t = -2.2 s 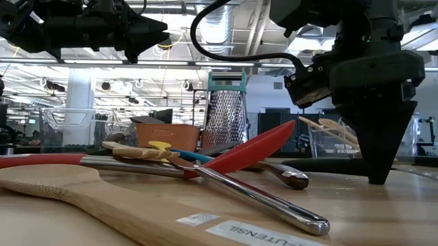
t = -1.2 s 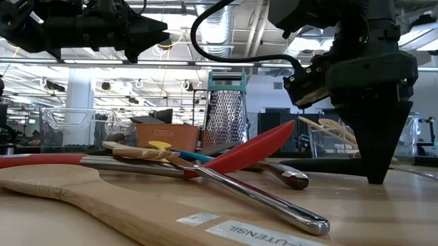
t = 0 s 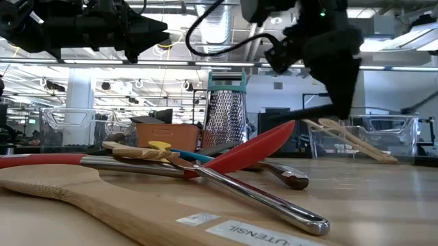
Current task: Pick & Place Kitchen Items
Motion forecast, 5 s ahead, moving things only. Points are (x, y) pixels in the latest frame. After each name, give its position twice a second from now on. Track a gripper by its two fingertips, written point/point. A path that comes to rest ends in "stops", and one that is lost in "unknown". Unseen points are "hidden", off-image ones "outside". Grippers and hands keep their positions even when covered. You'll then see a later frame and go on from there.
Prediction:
black spatula: (352, 111) (321, 86) (290, 60) (281, 55) (280, 55) (281, 55) (281, 55) (281, 58) (281, 61) (279, 68) (275, 68)
robot's left gripper: (169, 35)/(167, 28) (169, 36)/(167, 28) (174, 49)/(176, 39) (214, 32)/(216, 19) (231, 42)/(235, 23) (236, 33)/(239, 15) (236, 32)/(238, 21) (237, 28)/(238, 25) (237, 28)/(238, 26) stops
robot's right gripper: (344, 117)/(344, 116) (295, 77)/(296, 76) (256, 53)/(259, 50) (252, 52)/(255, 49) (252, 52)/(255, 49) (254, 53)/(256, 50) (253, 53)/(255, 50) (253, 53)/(255, 50) (253, 54)/(255, 50) (256, 57)/(257, 50) (278, 50)/(276, 46)

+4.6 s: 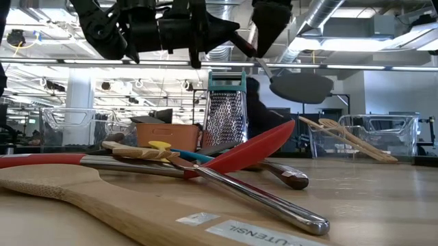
black spatula: (279, 70) (274, 68) (224, 67) (174, 66) (128, 66) (106, 66) (100, 76) (94, 102) (92, 109) (88, 108) (81, 104)
robot's left gripper: (236, 30)/(237, 28) (232, 27)/(232, 25) (201, 19)/(201, 17) (146, 22)/(147, 21) (119, 22)/(120, 22) (104, 21)/(105, 21) (107, 25)/(108, 25) (99, 61)/(101, 62) (97, 71)/(100, 71) (92, 68)/(105, 72) (103, 46)/(119, 47)
robot's right gripper: (260, 58)/(261, 50) (279, 45)/(278, 42) (309, 51)/(309, 51) (315, 86)/(317, 85) (313, 98)/(314, 97) (305, 97)/(306, 97) stops

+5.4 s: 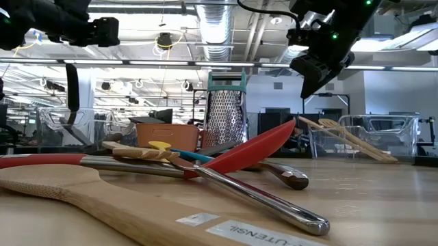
robot's left gripper: (106, 40)/(120, 41) (126, 18)/(129, 18) (116, 13)/(116, 13) outside outside outside outside outside (160, 6)/(160, 6) (160, 8)/(160, 8) (161, 12)/(161, 12)
robot's right gripper: (303, 97)/(304, 97) (282, 94)/(283, 93) (256, 80)/(257, 80) (255, 83)/(255, 83) (255, 83)/(255, 83) (254, 83)/(255, 83) (248, 76)/(248, 76) (248, 76)/(249, 77) (254, 80)/(255, 80) (262, 52)/(262, 52) (301, 24)/(301, 24)

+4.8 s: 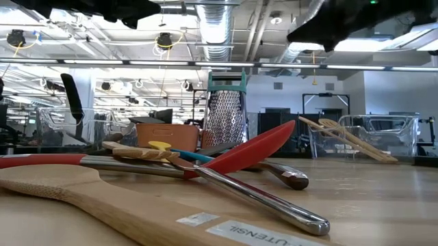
wooden pasta fork: (140, 152) (140, 152) (140, 152) (140, 152) (140, 152) (140, 152) (140, 152) (140, 152) (139, 152) (140, 151) (145, 137)
robot's left gripper: (160, 9)/(160, 9) (162, 15)/(162, 15) (189, 8)/(189, 8) (184, 67)/(184, 67) (182, 61)/(181, 61) (174, 74)/(161, 73) (156, 96)/(139, 95) (135, 147)/(112, 148) (129, 162)/(106, 165) (129, 159)/(109, 161) (122, 155)/(118, 155)
robot's right gripper: (287, 39)/(287, 39) (321, 13)/(321, 14) (326, 16)/(326, 16) (326, 24)/(326, 24) (326, 23)/(326, 24) (326, 24)/(326, 24) (326, 26)/(326, 26) stops

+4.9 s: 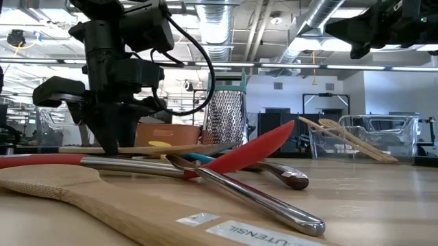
wooden pasta fork: (142, 150) (157, 87) (177, 34) (207, 28) (233, 24) (241, 25) (241, 25) (241, 26) (241, 26) (269, 28) (305, 48)
robot's left gripper: (123, 157)/(116, 158) (139, 107)/(136, 106) (188, 32)/(187, 31) (218, 17)/(219, 17) (239, 28)/(241, 27) (245, 26)/(246, 26) (245, 26)/(247, 26) (244, 27)/(246, 27) (243, 26)/(248, 25) (211, 7)/(215, 5) (177, 6)/(178, 4)
robot's right gripper: (326, 28)/(326, 28) (326, 29)/(326, 29) (326, 27)/(326, 27) (322, 11)/(322, 11) (297, 25)/(297, 25) (258, 18)/(262, 25) (239, 7)/(246, 15) (242, 11)/(243, 13) (242, 10)/(242, 11) (264, 11)/(265, 11) (313, 29)/(313, 30)

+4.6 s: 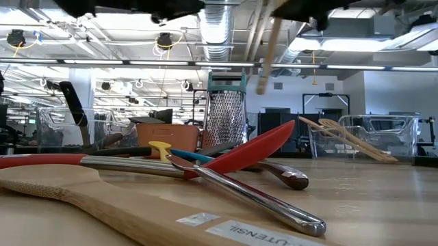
wooden pasta fork: (276, 29) (312, 53) (348, 77) (359, 102) (353, 119) (353, 126) (356, 132) (358, 136) stops
robot's left gripper: (201, 7)/(204, 5) (175, 6)/(177, 3) (176, 6)/(177, 4) (176, 6)/(177, 4) (176, 6)/(177, 4) (176, 6)/(177, 4) (176, 6)/(177, 4) (176, 6)/(177, 4) (176, 6)/(177, 4) (176, 7)/(177, 5) (173, 11)/(174, 9)
robot's right gripper: (274, 15)/(274, 16) (322, 37)/(322, 38) (358, 69)/(359, 69) (349, 90)/(350, 90) (352, 110)/(354, 110) (343, 106)/(352, 110) (329, 54)/(329, 55) (333, 9)/(333, 9) (319, 27)/(319, 27) (311, 24)/(311, 24) (296, 9)/(296, 9)

